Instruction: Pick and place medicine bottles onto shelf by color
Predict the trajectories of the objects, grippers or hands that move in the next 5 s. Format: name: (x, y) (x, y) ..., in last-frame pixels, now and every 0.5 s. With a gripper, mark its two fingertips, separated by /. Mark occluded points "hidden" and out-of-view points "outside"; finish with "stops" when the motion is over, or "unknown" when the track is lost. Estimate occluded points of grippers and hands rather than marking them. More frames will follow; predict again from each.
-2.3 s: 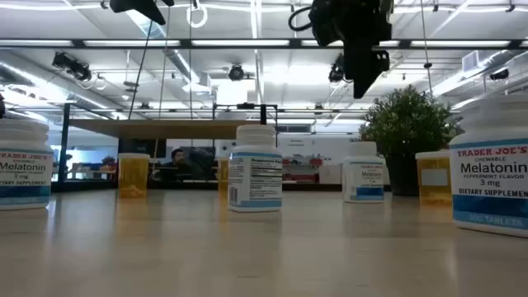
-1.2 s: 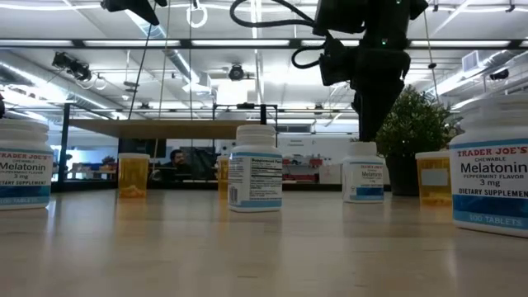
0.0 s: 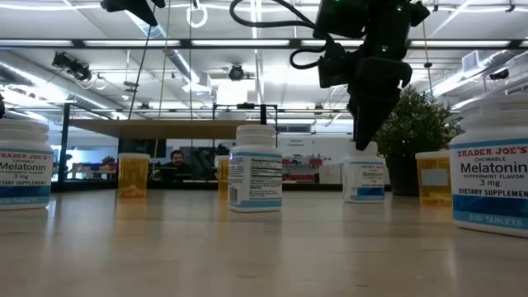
white melatonin bottle: (364, 172) (364, 172) (364, 172) (348, 157) (309, 119) (269, 81) (248, 71) (248, 91) (248, 98) (246, 102) (248, 104)
robot's left gripper: (156, 27)/(163, 9) (156, 27)/(163, 9) (156, 27)/(163, 9) (156, 27)/(163, 9) (156, 26)/(163, 10) (153, 18)/(159, 3) (147, 16)/(152, 1) (149, 21)/(155, 9) (149, 22)/(156, 9) (149, 23)/(157, 9) (169, 25)/(178, 11)
robot's right gripper: (357, 151)/(355, 152) (359, 150)/(352, 152) (372, 157)/(355, 158) (364, 156)/(354, 157) (350, 119)/(344, 124) (274, 31)/(283, 42) (249, 68)/(259, 75) (244, 74)/(253, 81) (247, 90)/(255, 95) (240, 87)/(250, 91) (244, 54)/(254, 63)

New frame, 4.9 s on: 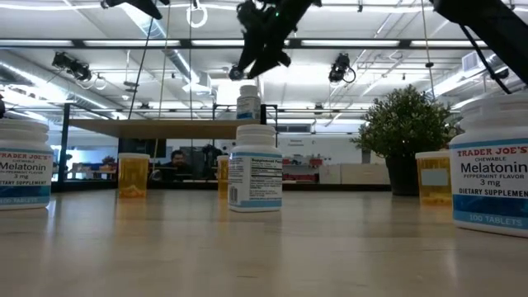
white melatonin bottle: (248, 104) (248, 104) (248, 104) (248, 104) (248, 104) (248, 104) (247, 105) (243, 109) (247, 113) stops
robot's left gripper: (164, 21)/(171, 7) (227, 10)/outside (257, 68)/(269, 58) (245, 80)/(260, 74) (245, 89)/(256, 80) (247, 101)/(258, 95) (247, 101)/(256, 96) (244, 100)/(251, 98) (249, 110)/(256, 108) (244, 111)/(252, 111) (243, 112)/(251, 111)
robot's right gripper: (239, 67)/(249, 75) (284, 3)/(293, 21) outside outside outside/(332, 3) stops

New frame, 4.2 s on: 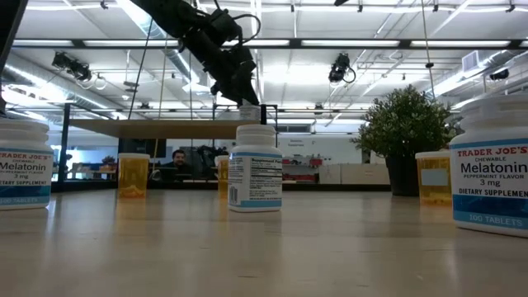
white melatonin bottle: (250, 115) (247, 115) (244, 115) (241, 115) (239, 114) (239, 114) hidden hidden hidden hidden hidden
robot's left gripper: (249, 110)/(256, 108) (243, 112)/(251, 111) (242, 112)/(251, 112) (235, 120)/(247, 120) (236, 114)/(249, 112) (209, 95)/(223, 91) (225, 85)/(235, 71) (223, 127)/(242, 113) (215, 145)/(237, 140) (218, 160)/(240, 161) (225, 162)/(248, 163)
robot's right gripper: outside/(334, 6) outside/(334, 6) outside/(334, 6) outside/(334, 6) outside/(334, 6) outside/(334, 5) outside outside outside outside outside

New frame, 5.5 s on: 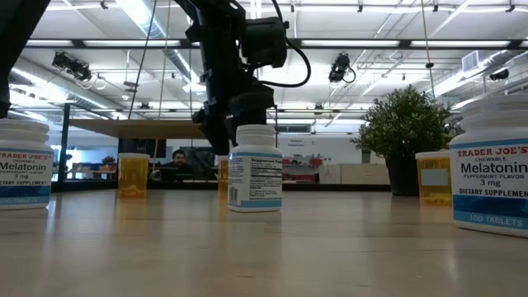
amber pill bottle: (231, 177) (229, 177) (229, 172) (246, 121) (249, 83) (235, 78) (230, 90) (231, 102) (231, 108) stops
robot's left gripper: (227, 163)/(245, 164) (228, 164)/(243, 164) (223, 163)/(237, 162) (242, 122)/(256, 115) (244, 69)/(253, 59) (231, 76)/(237, 70) (229, 92)/(235, 86) (232, 99)/(238, 94) (230, 100)/(236, 96) (232, 97)/(240, 92) (278, 62)/(293, 51)

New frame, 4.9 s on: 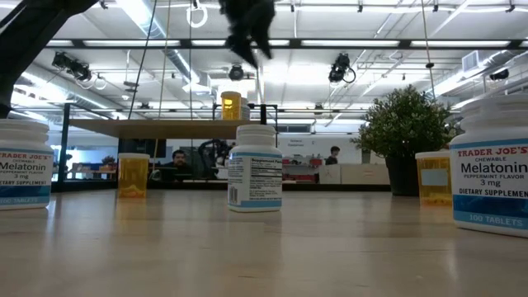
robot's left gripper: (261, 67)/(275, 57) (311, 67)/(327, 55) (332, 80)/(348, 70) (264, 58)/(275, 46) (187, 22)/(191, 6) (124, 105)/(136, 92) (124, 144)/(150, 140) (133, 163)/(155, 163) (133, 163)/(150, 163) (133, 163)/(144, 162) (134, 162)/(141, 162)

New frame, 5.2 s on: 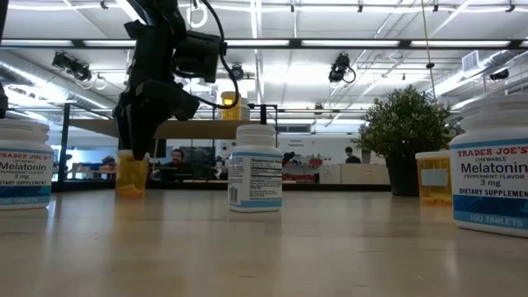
amber pill bottle: (132, 172) (161, 113) (181, 74) (193, 85) (205, 95) (203, 105) (199, 111) stops
robot's left gripper: (128, 160)/(136, 158) (164, 94)/(172, 85) (176, 68)/(183, 60) (182, 83)/(191, 79) (203, 89)/(211, 86) (200, 98)/(207, 96) (196, 105)/(202, 104) (197, 105)/(202, 103) (197, 105)/(203, 103) (197, 105)/(203, 103) (207, 92)/(214, 89)

